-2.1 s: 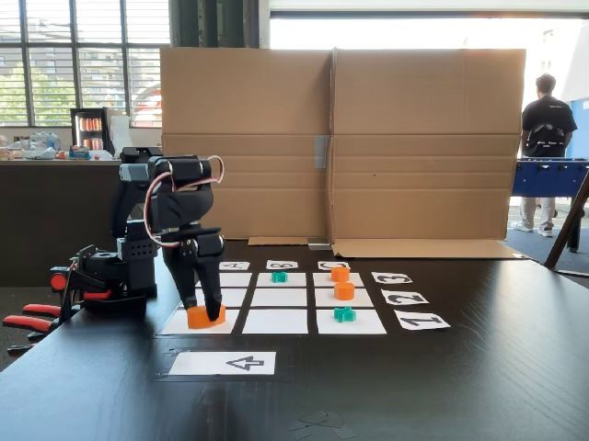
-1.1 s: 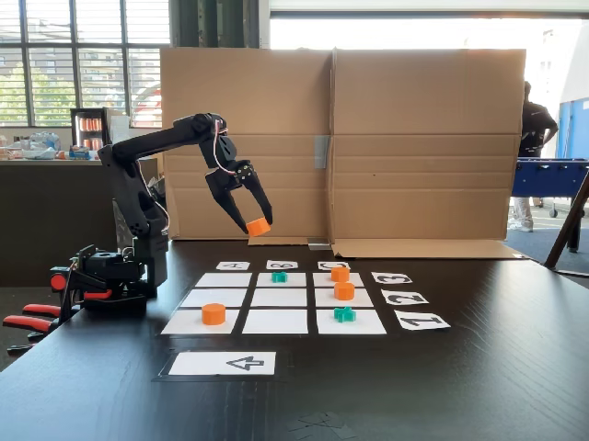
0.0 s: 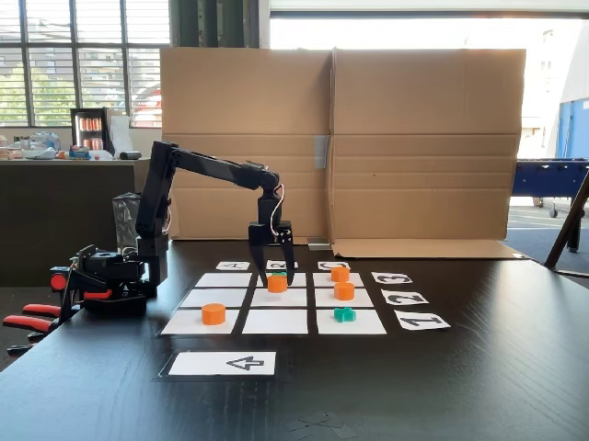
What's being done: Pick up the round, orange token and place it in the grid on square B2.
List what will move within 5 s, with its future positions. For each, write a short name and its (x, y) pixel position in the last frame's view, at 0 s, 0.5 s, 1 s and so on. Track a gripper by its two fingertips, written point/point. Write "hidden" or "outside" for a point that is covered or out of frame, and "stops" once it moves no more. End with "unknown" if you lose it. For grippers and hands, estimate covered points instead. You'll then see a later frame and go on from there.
black robot gripper: (266, 287)/(289, 285) (264, 288)/(291, 287) (262, 277)/(313, 256) (229, 216)/(255, 195) (133, 193)/(135, 181) (48, 255)/(49, 247) (39, 282)/(41, 274) stops

